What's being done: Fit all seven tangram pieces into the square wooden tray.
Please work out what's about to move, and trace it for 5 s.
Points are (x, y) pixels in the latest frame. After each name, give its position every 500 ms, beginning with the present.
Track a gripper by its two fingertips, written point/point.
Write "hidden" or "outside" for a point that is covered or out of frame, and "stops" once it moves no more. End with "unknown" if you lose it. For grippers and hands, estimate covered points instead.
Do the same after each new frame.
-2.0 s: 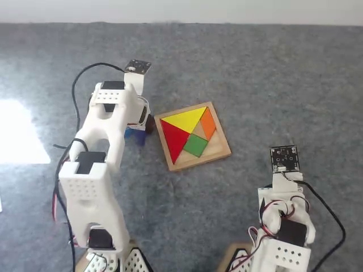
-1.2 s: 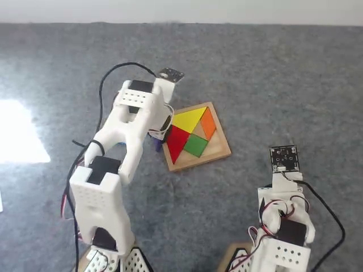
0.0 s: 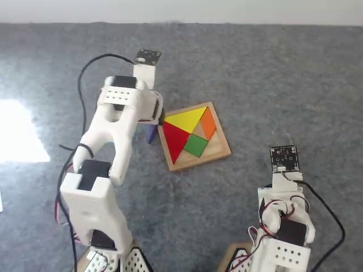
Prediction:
purple triangle: (149, 128) (149, 128) (144, 125) (145, 120) (146, 115) (146, 111) (146, 111) (145, 116) (143, 122) (141, 125) (142, 125)
left gripper: (140, 120)/(161, 125) (136, 123)/(159, 128) (130, 126)/(149, 130) (132, 122)/(152, 124) (134, 118)/(155, 117) (135, 115)/(158, 110) (136, 116)/(158, 104) (135, 114)/(151, 106) (134, 115)/(150, 114) (132, 121)/(154, 124) (132, 120)/(156, 124)

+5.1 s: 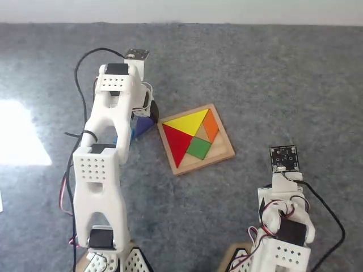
purple triangle: (142, 125) (139, 126) (144, 123) (148, 120) (149, 119) (149, 119) (149, 119) (149, 120) (147, 124) (143, 131) (143, 131)
red triangle: (178, 143) (178, 143) (179, 141) (181, 140) (183, 138) stops
yellow triangle: (188, 122) (188, 122) (192, 122) (195, 121) (199, 121) stops
orange parallelogram: (210, 126) (210, 126) (213, 127) (216, 128) (219, 130) stops
left gripper: (132, 119)/(156, 123) (130, 124)/(154, 129) (133, 122)/(158, 126) (135, 120)/(162, 122) (139, 117)/(173, 115) (136, 117)/(169, 113) (136, 117)/(163, 116) (139, 117)/(163, 117) (139, 117)/(162, 119) (126, 102)/(146, 106) (128, 119)/(145, 130)

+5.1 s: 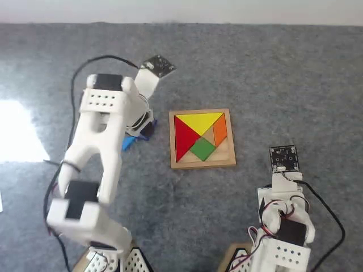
left gripper: (130, 125)/(147, 138) (132, 119)/(150, 136) (133, 121)/(147, 144) (134, 123)/(147, 147) (134, 121)/(147, 138) (134, 120)/(158, 131) (134, 120)/(163, 127) (134, 120)/(162, 127) (134, 120)/(162, 129) (133, 120)/(160, 131) (137, 119)/(157, 129)

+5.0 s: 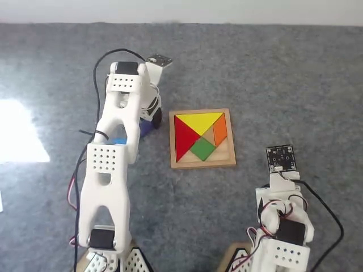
purple triangle: (144, 127) (139, 129) (139, 129) (139, 129) (140, 129) (142, 130) (143, 129) (143, 129) (141, 129) (146, 128) (169, 129)
left gripper: (137, 119)/(157, 129) (126, 104)/(144, 121) (126, 114)/(142, 134) (126, 122)/(140, 144) (129, 125)/(141, 148) (131, 123)/(143, 143) (132, 116)/(148, 132) (136, 122)/(158, 140) (133, 123)/(154, 139) (139, 122)/(157, 137) (163, 123)/(181, 137)

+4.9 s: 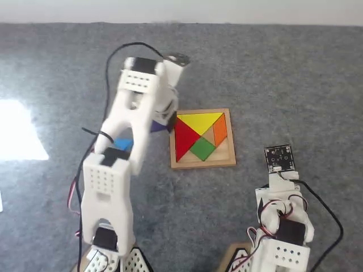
purple triangle: (158, 124) (213, 146) (219, 152) stops
left gripper: (152, 119)/(170, 133) (208, 141)/(225, 155) (214, 146)/(230, 162) (215, 147)/(232, 163) (211, 144)/(228, 160) (208, 142)/(224, 158) (205, 147)/(220, 158) (191, 141)/(208, 153) (124, 144)/(151, 155) (117, 144)/(139, 162) (116, 138)/(136, 157)

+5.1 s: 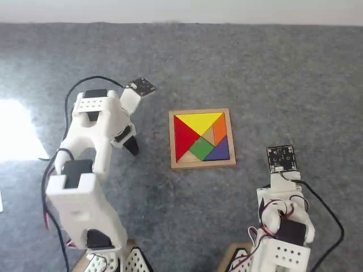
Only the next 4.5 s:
light blue triangle: hidden (120, 141) hidden hidden hidden hidden hidden (188, 157) stops
left gripper: (116, 137)/(136, 155) (117, 135)/(129, 147) (132, 133)/(141, 146) (153, 136)/(159, 150) (184, 147)/(186, 161) (191, 151)/(192, 164) (186, 145)/(187, 157) (183, 143)/(184, 153) (180, 149)/(181, 159) (180, 142)/(182, 151)

